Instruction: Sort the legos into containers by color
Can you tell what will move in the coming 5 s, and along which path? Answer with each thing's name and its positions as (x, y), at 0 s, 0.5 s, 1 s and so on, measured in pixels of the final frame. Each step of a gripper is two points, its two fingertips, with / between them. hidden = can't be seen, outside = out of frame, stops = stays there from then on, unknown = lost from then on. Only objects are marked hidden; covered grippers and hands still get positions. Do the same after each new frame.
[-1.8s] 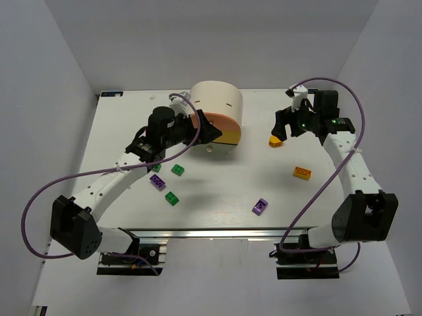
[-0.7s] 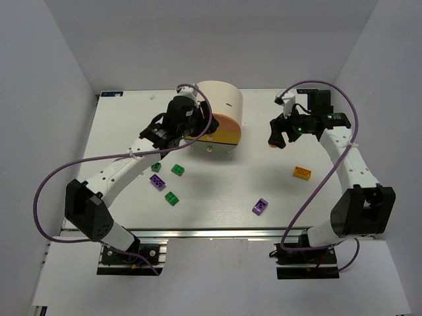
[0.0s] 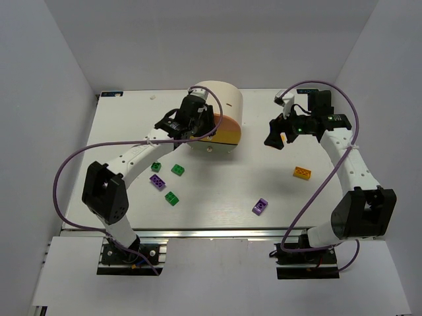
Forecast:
orange drawer: (214, 122) (212, 125) (208, 128) (205, 131) stops
small yellow-orange lego: (278, 140) (278, 140) (278, 140) (278, 140) (277, 141) (276, 140) (275, 135) (242, 112) (204, 110) (205, 123) (206, 128)
robot's left gripper: (205, 128)/(215, 128) (208, 125)/(213, 125) (195, 142)/(206, 142) (196, 142)/(211, 142) (178, 153)/(195, 152) (169, 171)/(186, 166) (168, 172)/(186, 167) (170, 172)/(187, 166) (170, 168)/(187, 162) stops
robot's right gripper: (265, 142)/(276, 131) (265, 143)/(276, 132) (265, 140)/(279, 129) (266, 138)/(281, 130) (273, 140)/(274, 124) (280, 149)/(276, 133) (277, 148)/(275, 139) (250, 115)/(253, 103) (204, 117)/(208, 108) (200, 120)/(207, 106) (260, 122)/(272, 116)

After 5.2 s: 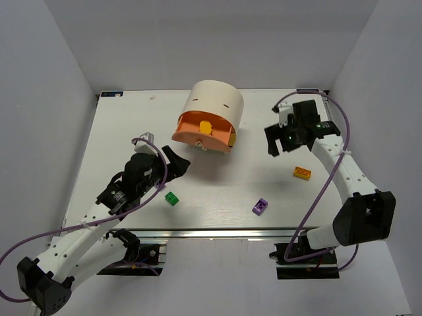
orange drawer: (204, 132) (204, 132) (204, 132) (204, 132) (204, 132) (204, 132) (204, 132) (204, 131) (210, 123) (211, 120) (212, 120)
long orange lego brick: (302, 173) (302, 173) (305, 172) (299, 161) (257, 128) (216, 111) (218, 134) (218, 135) hidden hidden hidden
robot's left gripper: (173, 167)/(189, 162) (175, 169)/(191, 164) (174, 172)/(189, 167) (174, 172)/(189, 167) (174, 172)/(189, 167) (172, 170)/(188, 164) (178, 163)/(194, 158) (192, 147)/(204, 144) (196, 132)/(209, 129) (196, 124)/(208, 121) (199, 125)/(207, 123)
robot's right gripper: (269, 152)/(288, 144) (293, 177)/(305, 164) (296, 170)/(303, 161) (295, 170)/(299, 165) (247, 119)/(249, 112) (207, 109)/(209, 100) (202, 125)/(205, 110) (227, 101)/(228, 99) (245, 110)/(247, 109) (252, 113)/(254, 112) (255, 114)/(257, 113)

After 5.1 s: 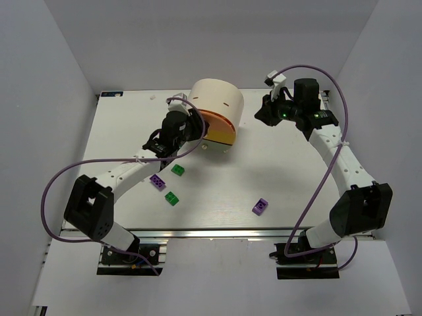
purple lego brick: (260, 207) (260, 207) (260, 207) (260, 207) (260, 207) (260, 207) (260, 207) (260, 207) (260, 207) (257, 206) (233, 164)
robot's left gripper: (199, 125)/(207, 123) (197, 129)/(212, 126) (196, 130)/(212, 127) (197, 131)/(211, 128) (202, 132)/(214, 130) (205, 133)/(209, 132) (198, 145)/(202, 144) (189, 145)/(204, 142) (161, 168)/(176, 160) (152, 189)/(167, 177) (149, 189)/(165, 176)
robot's right gripper: (255, 115)/(257, 114) (257, 115)/(258, 114) (258, 117)/(259, 116) (258, 118)/(259, 116) (259, 118)/(261, 117) (260, 118)/(262, 116) (252, 132)/(259, 122) (258, 179)/(253, 159) (265, 208)/(253, 190) (261, 205)/(256, 198) (238, 167)/(236, 159)

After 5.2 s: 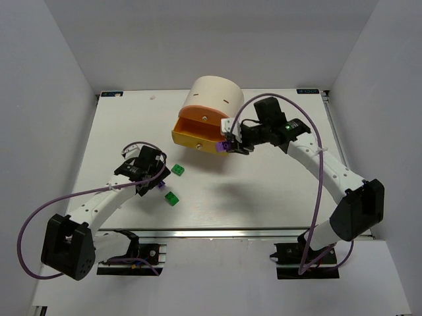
yellow drawer: (204, 136) (204, 136) (204, 136) (204, 136) (204, 136) (204, 136) (204, 136) (204, 136) (204, 135) (205, 132) (207, 127)
purple lego brick: (224, 146) (211, 127) (217, 138) (218, 138) (218, 138) (218, 138) (218, 138) (218, 138) (218, 138) hidden hidden
long purple lego brick: (158, 182) (158, 182) (158, 182) (158, 181) (160, 175) (172, 145) (188, 130) (196, 134) (198, 136) hidden hidden
robot's left gripper: (148, 187)/(164, 174) (147, 184)/(163, 171) (148, 184)/(164, 172) (152, 183)/(166, 174) (156, 181)/(162, 177) (168, 142)/(173, 137) (185, 117)/(188, 111) (186, 114)/(189, 110) (158, 141)/(163, 135) (153, 165)/(160, 156) (162, 164)/(171, 153)
robot's right gripper: (227, 151)/(226, 141) (215, 132)/(219, 124) (217, 131)/(219, 125) (229, 125)/(230, 123) (235, 125)/(236, 123) (239, 128)/(242, 124) (242, 130)/(246, 126) (235, 138)/(237, 133) (209, 143)/(209, 143) (211, 139)/(211, 139) (214, 131)/(214, 131)

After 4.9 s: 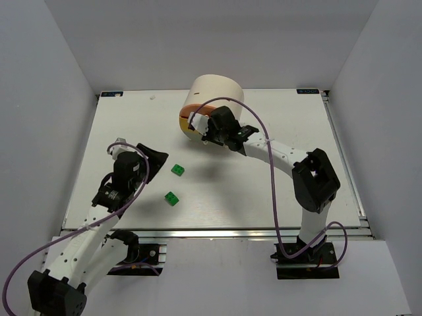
orange drawer: (207, 114) (208, 112) (208, 109) (208, 106) stops
yellow drawer: (206, 128) (208, 126) (208, 124) (208, 120) stops
robot's left gripper: (157, 166)/(167, 154) (175, 158)/(184, 148) (177, 153)/(186, 143) (179, 151)/(187, 142) (195, 143)/(200, 138) (203, 137)/(207, 132) (207, 135)/(210, 132) (203, 144)/(205, 142) (199, 151)/(206, 143) (189, 146)/(195, 142) (148, 169)/(159, 159)
robot's right gripper: (214, 133)/(214, 133) (216, 128)/(216, 128) (212, 131)/(212, 131) (210, 127)/(210, 127) (221, 140)/(221, 140) (241, 135)/(241, 135) (244, 134)/(244, 134) (242, 137)/(243, 135) (236, 150)/(239, 141) (223, 178)/(219, 168) (196, 203)/(187, 189)

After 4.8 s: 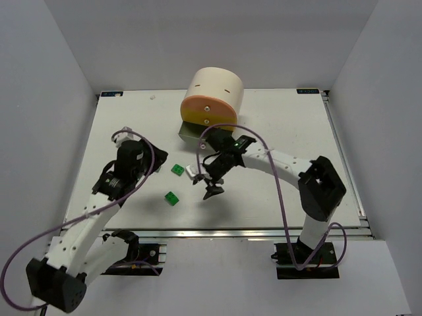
green lego brick: (171, 198) (171, 198) (171, 198) hidden hidden hidden hidden (197, 136) (203, 137) stops
robot's left gripper: (158, 160)/(167, 153) (130, 183)/(140, 171) (112, 184)/(123, 170) (107, 190)/(118, 176) (122, 190)/(132, 177) (140, 183)/(153, 171) (144, 180)/(158, 168) (149, 177)/(163, 164) (156, 172)/(167, 161) (153, 171)/(162, 160) (159, 162)/(164, 157)
robot's right gripper: (203, 199)/(194, 184) (182, 204)/(182, 191) (166, 210)/(177, 194) (170, 199)/(175, 192) (190, 153)/(194, 145) (222, 130)/(226, 123) (220, 131)/(224, 124) (217, 137)/(224, 124) (219, 137)/(227, 124) (223, 148)/(230, 132) (224, 147)/(232, 131)

